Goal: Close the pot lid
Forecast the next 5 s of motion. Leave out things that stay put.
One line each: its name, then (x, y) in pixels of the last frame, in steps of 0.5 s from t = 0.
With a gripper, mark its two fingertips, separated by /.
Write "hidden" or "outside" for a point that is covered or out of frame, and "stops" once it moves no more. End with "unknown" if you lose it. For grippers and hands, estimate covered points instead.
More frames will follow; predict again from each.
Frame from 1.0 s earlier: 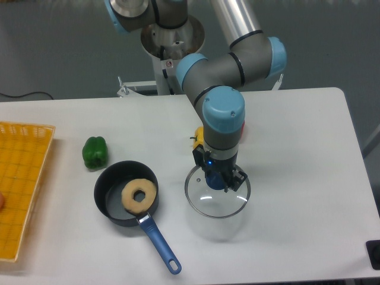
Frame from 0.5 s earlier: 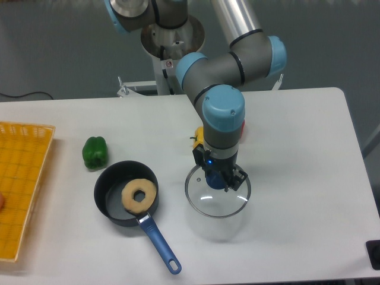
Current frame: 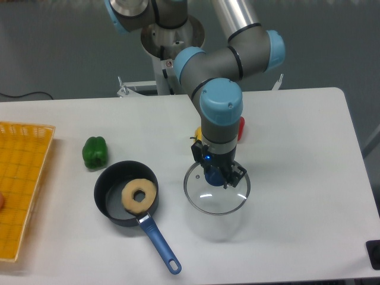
glass lid with blue knob: (217, 187) (205, 184) (180, 183) (160, 184) (148, 185) (137, 187) (132, 187) (129, 189) (126, 190) stops
gripper: (227, 187)/(209, 175) (217, 183)/(199, 172) (187, 185)/(170, 174) (165, 187)/(149, 174) (151, 193)/(136, 179) (142, 192)/(129, 178) (137, 192)/(124, 178) (135, 194)/(121, 179) (132, 196)/(118, 181) (128, 197)/(114, 182) (129, 197)/(115, 182)

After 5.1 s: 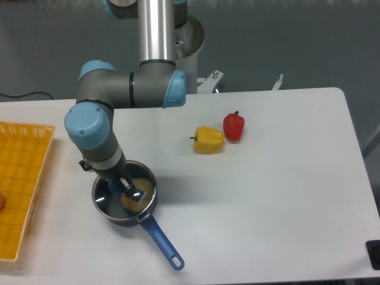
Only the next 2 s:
gripper: (129, 197)/(115, 182) (133, 199)/(112, 176) (141, 197)/(119, 175) (192, 191)/(167, 170) (230, 176)/(205, 155)

